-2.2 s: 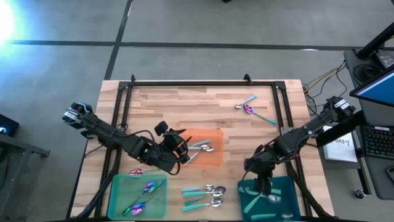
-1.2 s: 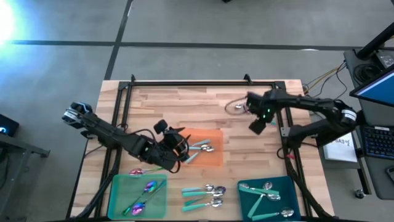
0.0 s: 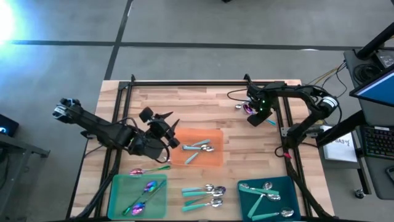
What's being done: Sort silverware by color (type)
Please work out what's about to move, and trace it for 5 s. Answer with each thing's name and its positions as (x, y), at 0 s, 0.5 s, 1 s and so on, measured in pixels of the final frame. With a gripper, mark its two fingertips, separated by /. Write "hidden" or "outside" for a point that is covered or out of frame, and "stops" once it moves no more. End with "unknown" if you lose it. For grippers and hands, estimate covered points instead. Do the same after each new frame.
iridescent spoon: (258, 114) (258, 114) (258, 115) (257, 115) (248, 110) (224, 105) (209, 112) (207, 120) (206, 123) stops
robot's left gripper: (174, 112)/(179, 118) (167, 106)/(173, 112) (165, 103)/(171, 109) (163, 100)/(169, 105) (166, 102)/(172, 107) (187, 118)/(191, 124) (198, 119)/(201, 126) (201, 121)/(204, 128) (206, 121)/(209, 128) (207, 123)/(207, 124) (205, 123)/(205, 123)
robot's right gripper: (258, 123)/(262, 121) (256, 117)/(260, 114) (258, 119)/(261, 116) (259, 119)/(260, 118) (250, 110)/(250, 110) (222, 105)/(222, 105) (206, 117)/(206, 116) (204, 123)/(204, 123) (204, 124)/(203, 124) (203, 124)/(203, 123) (204, 124)/(203, 120)

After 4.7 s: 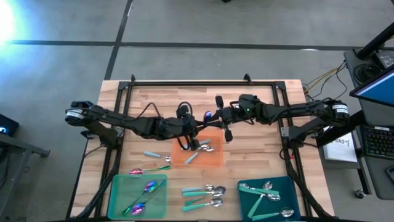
iridescent spoon: (206, 122) (202, 121) (188, 152) (156, 182) (142, 196) (141, 199) stops
small blue-handled spoon: (158, 156) (158, 156) (158, 156) (158, 156) (158, 156) (158, 156) (158, 156) (158, 156) (158, 155) (161, 144) (169, 132)
robot's left gripper: (206, 123)/(207, 124) (202, 125)/(202, 126) (180, 165)/(180, 166) (141, 201)/(141, 202) (133, 199)/(133, 201) (136, 185)/(138, 188) (149, 158)/(150, 162) (148, 153)/(149, 156) (150, 153)/(151, 157) (148, 154)/(149, 155) (163, 140)/(164, 140)
robot's right gripper: (203, 124)/(203, 123) (205, 124)/(204, 119) (208, 126)/(208, 122) (214, 135)/(214, 131) (220, 149)/(219, 146) (221, 152)/(220, 149) (220, 151)/(220, 149) (220, 151)/(220, 149) (220, 151)/(220, 149) (220, 151)/(220, 149) (214, 149)/(214, 147)

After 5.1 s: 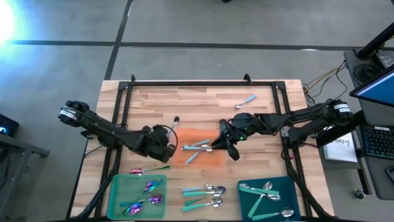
small blue-handled spoon: (171, 129) (197, 126) (202, 129) (204, 129) (206, 129) (207, 128) (212, 129) (212, 141) (205, 149) (202, 153) (201, 155)
robot's left gripper: (167, 136)/(168, 137) (196, 132)/(197, 133) (201, 135)/(202, 136) (205, 135)/(206, 136) (206, 135)/(207, 136) (205, 132)/(207, 136) (200, 130)/(204, 136) (190, 129)/(194, 135) (190, 148)/(193, 154) (190, 152)/(192, 157) (182, 160)/(184, 166)
robot's right gripper: (212, 148)/(211, 146) (208, 145)/(208, 143) (205, 139)/(205, 135) (204, 134)/(203, 129) (203, 130)/(203, 129) (203, 129)/(202, 128) (212, 130)/(212, 129) (213, 148)/(213, 147) (209, 154)/(209, 153) (208, 157)/(208, 156) (210, 158)/(210, 152)

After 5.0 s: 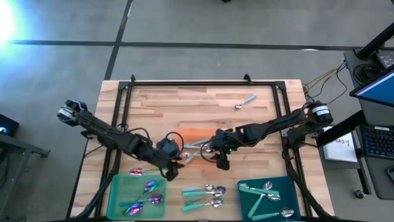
green-handled spoon: (203, 193) (203, 193) (203, 193) (203, 193) (203, 193) (203, 193) (203, 193) (203, 193) (201, 176) (199, 159) (201, 149)
robot's left gripper: (182, 160)/(184, 166) (178, 173)/(179, 178) (184, 185)/(184, 191) (189, 195)/(189, 202) (192, 191)/(192, 198) (192, 194)/(192, 198) (190, 195)/(190, 199) (188, 193)/(189, 197) (189, 194)/(190, 197) (185, 175)/(186, 178) (192, 156)/(194, 158)
robot's right gripper: (210, 158)/(210, 152) (219, 154)/(219, 149) (224, 154)/(224, 149) (234, 162)/(235, 158) (237, 168)/(237, 163) (236, 167)/(237, 162) (237, 167)/(237, 162) (237, 167)/(237, 162) (237, 167)/(237, 162) (233, 166)/(234, 161) (215, 156)/(216, 151)

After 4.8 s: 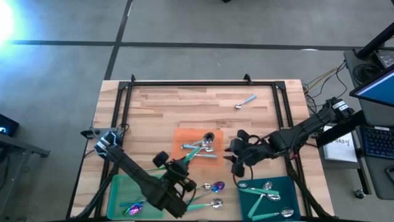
green-handled spoon: (198, 149) (204, 149) (210, 149) (213, 148) (215, 148) (232, 163) (253, 180) (265, 192) (260, 201) (261, 205) (262, 206)
robot's left gripper: (186, 157)/(188, 159) (198, 156)/(200, 158) (203, 157)/(206, 159) (207, 155)/(210, 157) (207, 153)/(212, 157) (206, 153)/(213, 161) (204, 154)/(210, 161) (202, 157)/(208, 165) (194, 168)/(198, 176) (187, 174)/(191, 182) (185, 181)/(188, 188)
robot's right gripper: (225, 157)/(226, 152) (211, 157)/(211, 152) (210, 158)/(210, 152) (209, 154)/(209, 149) (209, 152)/(209, 150) (219, 156)/(219, 155) (254, 203)/(253, 202) (265, 198)/(265, 197) (267, 202)/(267, 196) (261, 194)/(261, 188) (254, 186)/(254, 180)

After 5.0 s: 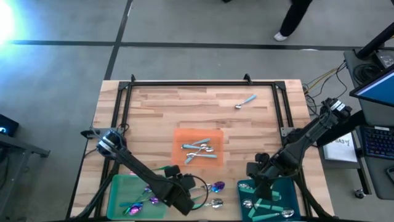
small blue-handled spoon: (197, 188) (197, 188) (197, 188) (195, 185) (204, 172) (211, 151) (211, 147) (213, 145) (214, 145) (219, 139) (209, 148)
robot's left gripper: (185, 181)/(188, 188) (184, 184)/(187, 190) (184, 184)/(186, 190) (187, 190)/(187, 192) (194, 175)/(195, 177) (202, 153)/(203, 154) (202, 150)/(203, 152) (204, 151)/(205, 152) (204, 150)/(208, 153) (199, 154)/(203, 161) (195, 156)/(198, 162)
robot's right gripper: (254, 186)/(254, 180) (255, 186)/(254, 181) (255, 186)/(254, 181) (255, 186)/(254, 181) (244, 176)/(244, 171) (215, 162)/(215, 155) (208, 155)/(208, 148) (206, 149)/(206, 141) (206, 145)/(206, 144) (209, 137)/(209, 136) (206, 148)/(206, 148)

